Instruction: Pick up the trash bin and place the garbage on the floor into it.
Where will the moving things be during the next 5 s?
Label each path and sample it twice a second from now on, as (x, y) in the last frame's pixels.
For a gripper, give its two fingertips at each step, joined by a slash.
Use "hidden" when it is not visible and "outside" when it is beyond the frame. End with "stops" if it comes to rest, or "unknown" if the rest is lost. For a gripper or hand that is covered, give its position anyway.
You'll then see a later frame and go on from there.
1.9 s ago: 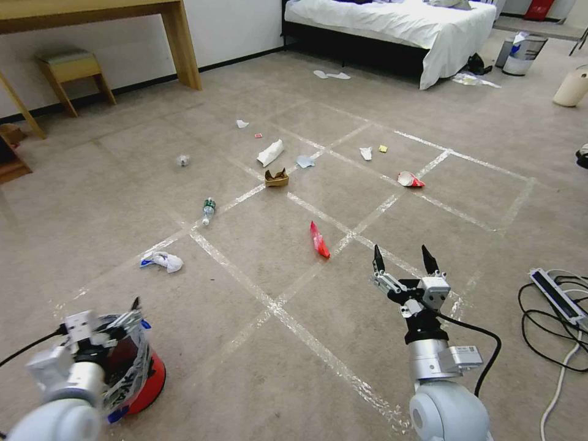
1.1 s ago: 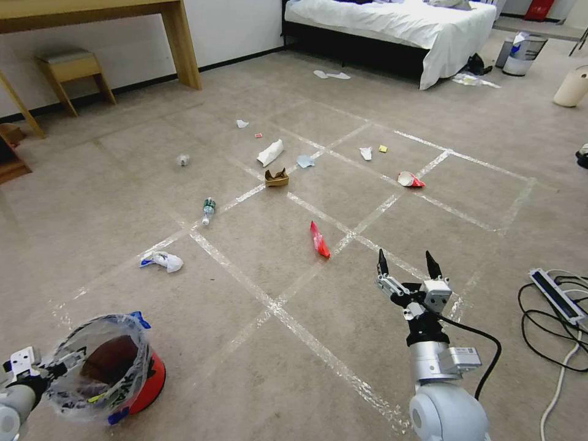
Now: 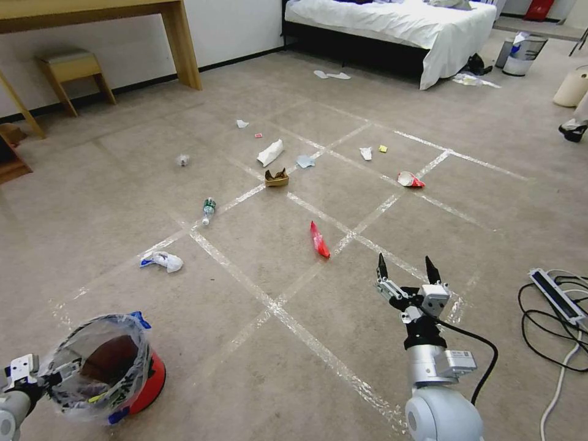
red trash bin with plastic liner: (106, 367) (105, 368) (106, 369) (116, 360) (143, 327) (163, 311) (178, 306) (194, 301) (194, 304) (197, 304) (194, 311)
robot's left gripper: (39, 375)/(81, 359) (45, 378)/(78, 365) (61, 372)/(70, 369) (73, 363)/(74, 363) (91, 325)/(92, 325) (141, 307)/(142, 307) (157, 299)/(157, 299) (160, 303)/(161, 303) (158, 308)/(158, 308) (159, 306)/(160, 306) (155, 311)/(156, 310)

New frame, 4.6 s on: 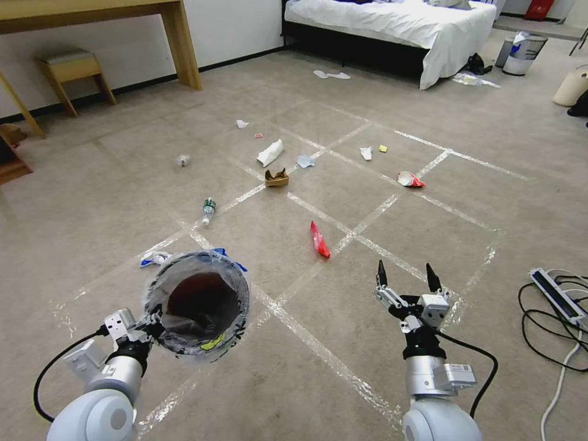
red trash bin with plastic liner: (198, 304) (193, 312) (191, 324) stops
long red wrapper: (319, 241) (319, 241) (319, 241) (319, 241) (321, 255) (322, 269) (324, 287) (327, 310) (329, 329) (330, 336) (331, 343)
brown paper bag: (277, 178) (277, 178) (277, 178) (277, 178) (276, 187) (276, 195) (275, 206) (275, 220) (275, 231) (275, 235) (275, 238)
robot's left gripper: (159, 306)/(160, 306) (155, 314)/(156, 314) (154, 324)/(154, 324) stops

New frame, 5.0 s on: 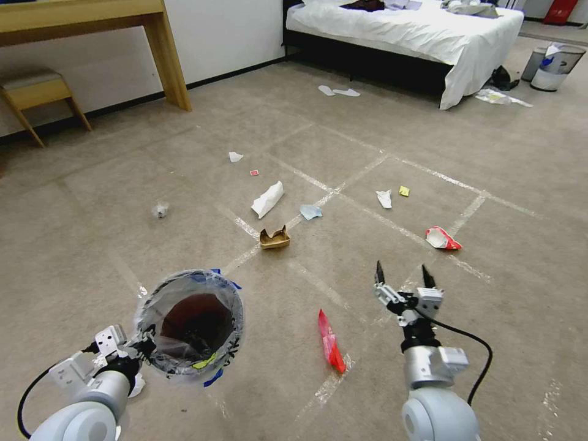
red trash bin with plastic liner: (190, 325) (186, 327) (180, 330) (179, 330) (179, 330) (181, 330) (183, 328) (185, 326) (183, 325) stops
long red wrapper: (331, 343) (331, 343) (331, 343) (331, 343) (331, 342) (323, 311) (280, 252) (222, 233) (200, 250) (184, 267) (193, 290)
robot's right gripper: (423, 269)/(378, 264) (378, 338)/(343, 336) (354, 347)/(324, 349) (350, 350)/(322, 353) (340, 352)/(328, 353) (332, 338)/(332, 338) (273, 248)/(273, 248) (190, 252)/(190, 252) (179, 276)/(179, 276) (192, 288)/(192, 288) (208, 284)/(191, 301)

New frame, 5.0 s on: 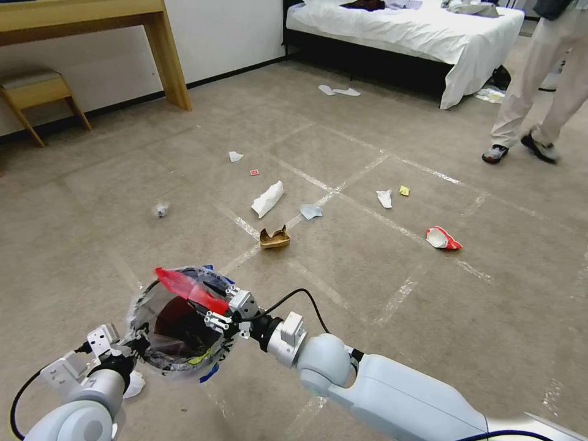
long red wrapper: (193, 290) (190, 306) (192, 308) (191, 307) stops
brown paper bag: (275, 238) (275, 238) (275, 238) (275, 238) (274, 240) (273, 252) (273, 274) (272, 299) (272, 324) (272, 330) (272, 331)
robot's right gripper: (208, 284)/(191, 301) (213, 269)/(178, 303) (308, 183)/(271, 193) (461, 201)/(409, 208) (478, 233)/(419, 237) (469, 233)/(411, 239) (463, 233)/(407, 238) (462, 234)/(406, 239) (460, 232)/(404, 237) (457, 231)/(402, 236) (452, 232)/(398, 236)

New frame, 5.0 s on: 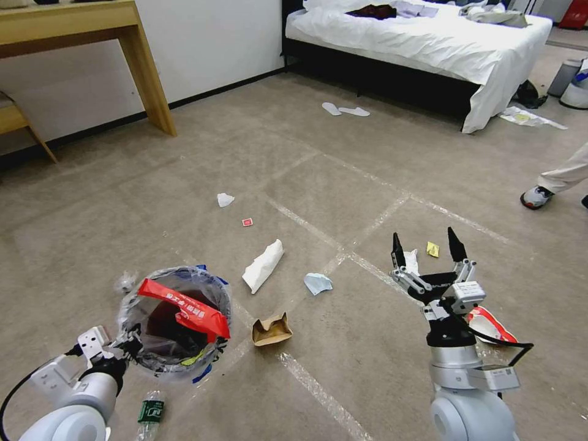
red trash bin with plastic liner: (175, 323) (172, 324) (170, 325) (171, 325) (168, 327) stops
robot's left gripper: (138, 326)/(139, 326) (134, 328)/(135, 328) (133, 328)/(134, 328) (134, 330)/(135, 329) (132, 332)/(133, 332) (130, 335)/(130, 335) stops
robot's right gripper: (452, 232)/(398, 236) (439, 230)/(387, 235) (399, 225)/(354, 234) (303, 267)/(276, 292) (279, 297)/(272, 332) (261, 324)/(270, 357) (273, 328)/(282, 359) (263, 337)/(273, 368) (267, 340)/(271, 357) (273, 346)/(275, 355) (270, 342)/(270, 342)

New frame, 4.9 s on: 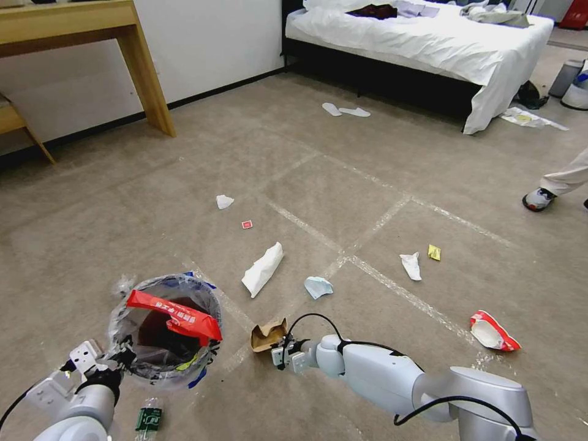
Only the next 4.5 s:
red trash bin with plastic liner: (165, 331) (164, 330) (169, 329) (174, 327) (178, 326) (178, 324) (178, 322) stops
long red wrapper: (178, 316) (176, 315) (181, 314) (186, 312) (189, 311) (186, 314) (181, 319) (178, 325) (184, 330) (189, 338)
brown paper bag: (270, 335) (261, 289) (236, 281) (212, 272) (191, 268) (183, 282) (175, 293) (170, 298) (178, 299) (183, 313)
robot's left gripper: (129, 338)/(130, 337) (127, 337)/(128, 337) (137, 333)/(138, 332) (143, 330)/(143, 330) (143, 328)/(143, 328) stops
robot's right gripper: (272, 345)/(272, 345) (262, 298)/(262, 298) (264, 219)/(264, 219) (231, 228)/(231, 228) (208, 271)/(208, 271) (203, 288)/(203, 288) (187, 301)/(187, 301) (181, 303)/(181, 303) (186, 304)/(186, 304) (197, 301)/(189, 312)

